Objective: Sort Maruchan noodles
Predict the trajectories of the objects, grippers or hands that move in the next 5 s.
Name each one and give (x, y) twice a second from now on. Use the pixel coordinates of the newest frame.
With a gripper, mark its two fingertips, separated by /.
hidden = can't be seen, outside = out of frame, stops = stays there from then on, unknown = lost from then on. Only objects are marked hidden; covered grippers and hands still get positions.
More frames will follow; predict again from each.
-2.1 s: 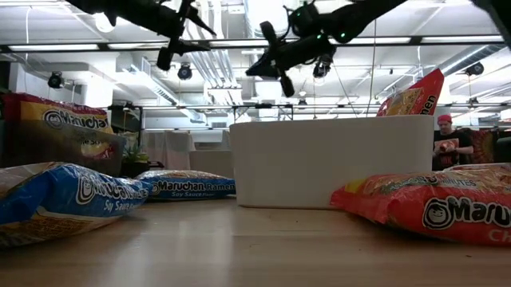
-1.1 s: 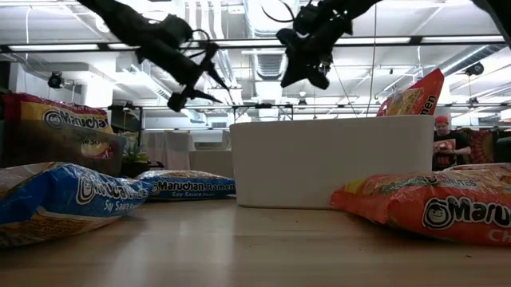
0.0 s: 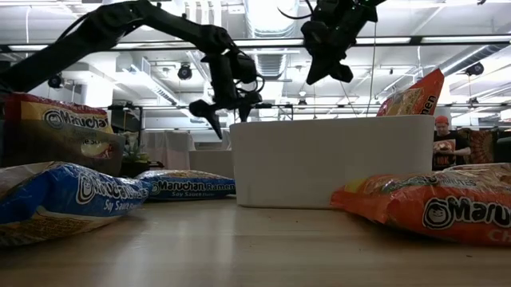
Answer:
robot's left gripper: (221, 136)/(242, 132) (224, 137)/(239, 136) (206, 124)/(210, 124) (242, 103)/(243, 101) (244, 126)/(248, 124) (247, 101)/(249, 98) (248, 62)/(250, 58) (246, 42)/(246, 37) (233, 40)/(233, 34) (211, 37)/(213, 31) (212, 33)/(215, 27)
robot's right gripper: (309, 83)/(309, 83) (310, 85)/(310, 85) (310, 85)/(310, 85) (314, 90)/(314, 90) (316, 94)/(316, 94) (340, 99)/(340, 99) (375, 140)/(375, 140) (390, 151)/(403, 155) (419, 167)/(444, 172) (347, 169)/(367, 183) (328, 170)/(341, 182)

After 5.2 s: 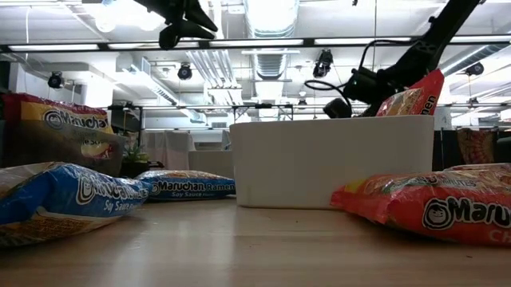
dark red ramen packet: hidden hidden hidden hidden hidden (278, 95) (273, 52) (272, 40) (272, 37) (272, 35) (260, 26)
robot's left gripper: (214, 36)/(217, 30) (214, 36)/(217, 31) (215, 37)/(217, 32) (215, 36)/(218, 31) (217, 38)/(219, 32) (245, 46)/(249, 36) (252, 60)/(261, 39) (256, 48)/(256, 23) (259, 45)/(259, 22) (270, 34)/(269, 20) (266, 19)/(266, 17)
robot's right gripper: (326, 160)/(338, 173) (339, 154)/(361, 170) (331, 174)/(352, 188) (323, 187)/(330, 193) (303, 150)/(303, 150) (281, 70)/(281, 70) (279, 34)/(279, 34) (280, 19)/(280, 19) (279, 19)/(279, 19) (279, 19)/(279, 19) (281, 15)/(281, 26)

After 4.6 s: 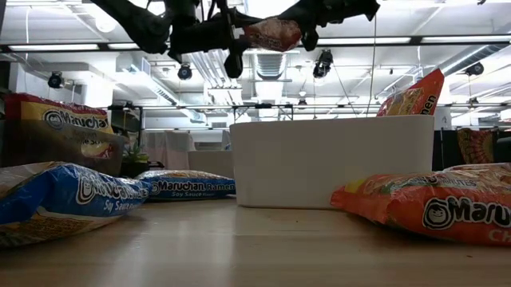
dark red ramen packet: (272, 35) (256, 24) (230, 11) (205, 2) (139, 13) (65, 44) (49, 78) (42, 98) (38, 116) (38, 129) hidden
robot's left gripper: (270, 30)/(269, 22) (262, 15)/(262, 12) outside outside outside (79, 52)/(81, 51) (70, 98)/(73, 97) (53, 115)/(56, 114) (28, 134)/(32, 133) (16, 130)/(26, 128) outside
robot's right gripper: (279, 19)/(279, 20) (284, 15)/(284, 28) (293, 24)/(294, 37) (292, 30)/(295, 42) (292, 30)/(295, 42) (293, 31)/(295, 43) (294, 35)/(297, 47) stops

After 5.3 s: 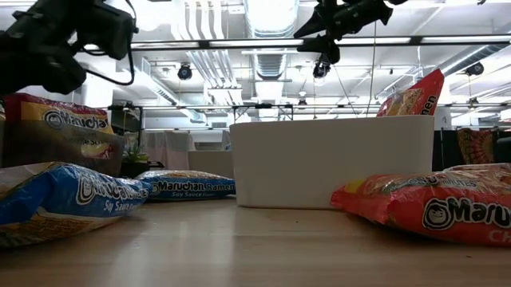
robot's left gripper: outside outside/(7, 89) (30, 71)/(38, 71) (36, 73)/(44, 72) (149, 54)/(153, 50) (208, 62)/(211, 58) (204, 122)/(206, 121) (191, 161)/(193, 160) (199, 166)/(201, 165) (201, 169)/(203, 168) (201, 170)/(202, 169)
robot's right gripper: (295, 36)/(297, 47) (295, 36)/(298, 48) (295, 36)/(298, 48) (295, 36)/(298, 48) (294, 27)/(296, 41) (312, 29)/(313, 48) (334, 26)/(337, 46) (317, 10)/(323, 31) stops

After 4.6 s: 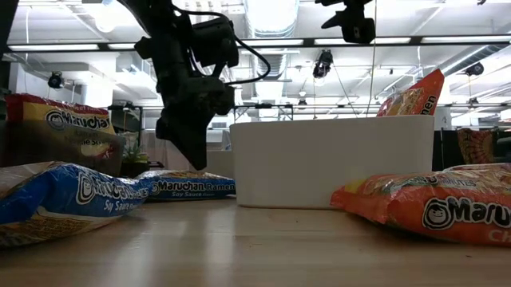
robot's left gripper: (201, 170)/(202, 169) (201, 170)/(202, 169) (200, 171)/(202, 169) (182, 185)/(184, 184) (209, 174)/(211, 173) (192, 159)/(193, 158) (188, 159)/(189, 158) (190, 159)/(190, 158) (195, 167)/(196, 166) (196, 178)/(197, 177) (205, 176)/(207, 175)
robot's right gripper: (318, 7)/(323, 29) (318, 10)/(323, 31) (317, 12)/(323, 33) (317, 13)/(323, 33) (317, 15)/(322, 35) (317, 19)/(323, 38) (321, 34)/(327, 51) stops

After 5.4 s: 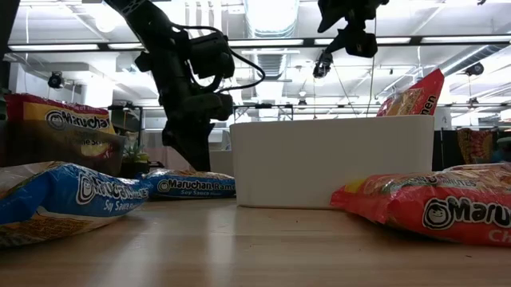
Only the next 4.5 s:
blue soy sauce ramen packet: (192, 185) (192, 185) (193, 184) (196, 184) (199, 184) (206, 183) (214, 182) (216, 182) (214, 182) (210, 182)
robot's left gripper: (206, 176)/(207, 175) (204, 176)/(205, 176) (192, 186)/(193, 186) (212, 170)/(214, 169) (198, 169)/(198, 167) (220, 184)/(221, 184) (216, 148)/(217, 147) (203, 166)/(204, 165) (202, 183)/(204, 183) (184, 160)/(186, 158)
robot's right gripper: (321, 37)/(327, 54) (321, 37)/(327, 54) (321, 37)/(327, 54) (320, 41)/(326, 57) (312, 64)/(321, 78) (309, 73)/(318, 87) (295, 107)/(307, 118) (260, 139)/(278, 155) (247, 163)/(267, 181) (242, 167)/(261, 186)

